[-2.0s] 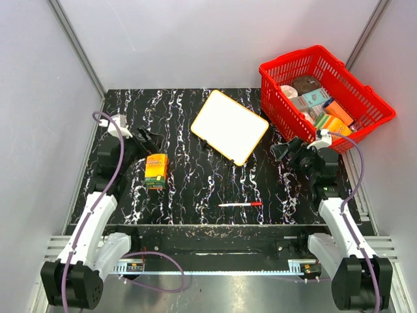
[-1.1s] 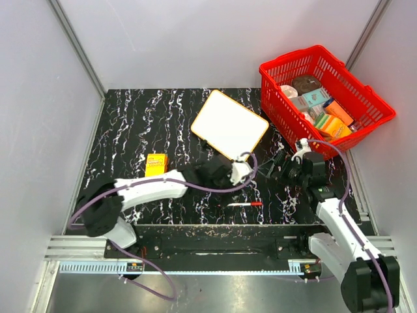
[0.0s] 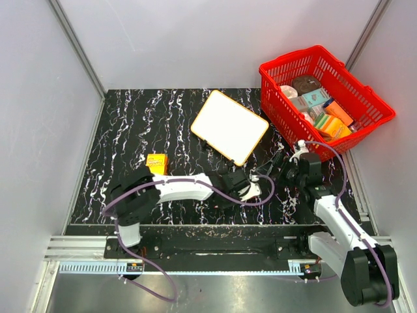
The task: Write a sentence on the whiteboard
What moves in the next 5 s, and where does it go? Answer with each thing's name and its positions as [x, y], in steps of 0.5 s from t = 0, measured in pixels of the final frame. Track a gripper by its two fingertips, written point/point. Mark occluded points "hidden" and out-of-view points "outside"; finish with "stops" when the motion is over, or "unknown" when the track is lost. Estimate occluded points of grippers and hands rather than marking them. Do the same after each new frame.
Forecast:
red and white marker: hidden [221, 174] [223, 174] [225, 173] [233, 166] [232, 166] [232, 171] [231, 177] [233, 179] [246, 172] [255, 173]
robot's left gripper: [226, 203]/[226, 203] [213, 183]/[213, 183] [214, 183]/[214, 184] [210, 178]/[218, 189] [216, 181]/[219, 185] [217, 184]/[218, 185] [217, 191]/[217, 192] [216, 194]/[216, 194] [204, 170]/[215, 189] [196, 156]/[211, 165] [193, 154]/[211, 159]
robot's right gripper: [257, 169]/[271, 176] [236, 173]/[246, 172] [219, 174]/[225, 170] [218, 172]/[219, 171] [226, 165]/[226, 165] [224, 173]/[230, 166] [223, 178]/[226, 174] [223, 179]/[223, 178] [226, 180]/[227, 179] [242, 170]/[243, 169] [249, 171]/[251, 171]

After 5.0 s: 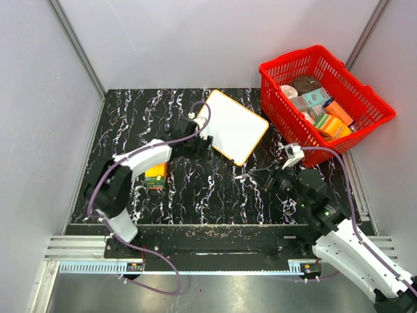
yellow-framed whiteboard: [229, 127] [229, 127] [227, 127] [222, 128] [224, 133] [227, 141] [229, 145] [229, 145] [230, 145] [234, 145] [238, 146]
red and white marker: [255, 173] [266, 175] [269, 175] [269, 175] [269, 175] [269, 175] [268, 175] [263, 172] [257, 165] [249, 163] [247, 161]
robot's left gripper: [193, 154]/[211, 159] [197, 148]/[208, 151] [201, 143]/[205, 143] [200, 151]/[203, 152] [209, 169]/[212, 169] [206, 186]/[222, 191] [186, 156]/[203, 157] [187, 152]/[199, 150] [197, 147]/[205, 146] [209, 147]/[209, 147] [211, 151]/[211, 151]
robot's right gripper: [249, 171]/[251, 171] [260, 173]/[262, 173] [262, 173]/[264, 173] [262, 173]/[264, 173] [262, 173]/[265, 173] [262, 173]/[265, 173] [262, 174]/[264, 173] [256, 172]/[258, 172] [246, 164]/[249, 163] [242, 160]/[244, 159] [241, 159]/[243, 158]

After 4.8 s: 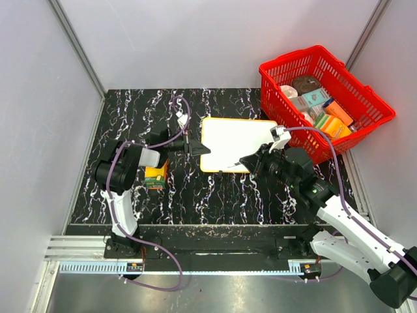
yellow-framed whiteboard: [238, 145] [237, 148] [235, 151] [231, 152] stops
red and white marker: [247, 162] [247, 158] [246, 155] [242, 152] [238, 148] [235, 137] [229, 134] [229, 135] [233, 134] stops
robot's left gripper: [211, 151]/[211, 151] [210, 157]/[210, 157] [208, 164]/[208, 164] [206, 168]/[206, 168] [206, 168]/[206, 169] [205, 169]/[205, 169] [204, 168]/[204, 169] [203, 166]/[206, 168] [195, 150]/[205, 156] [185, 144]/[193, 146] [193, 138]/[195, 141]
robot's right gripper: [241, 159]/[243, 158] [241, 158]/[243, 157] [238, 153]/[240, 152] [234, 148]/[237, 147] [230, 145]/[233, 144] [227, 132]/[230, 131] [218, 130]/[221, 129] [219, 132]/[221, 131] [226, 128]/[228, 127] [226, 131]/[229, 129] [224, 133]/[226, 132]

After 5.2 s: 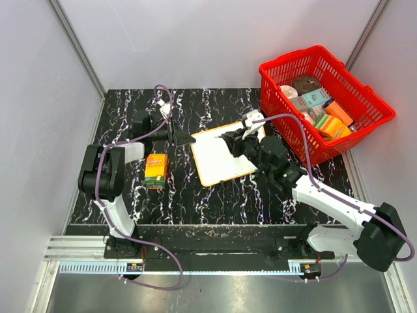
red and white marker: [233, 138] [229, 140] [224, 142] [220, 145] [219, 144] [218, 144] [218, 145] [219, 146] stops
robot's right gripper: [223, 134]/[226, 133] [218, 134]/[221, 132] [212, 140]/[214, 138] [210, 142]/[213, 140] [209, 138]/[212, 136] [208, 139]/[211, 137] [209, 142]/[212, 140] [212, 140]/[215, 139] [212, 139]/[215, 138] [212, 140]/[215, 139] [212, 144]/[215, 142]

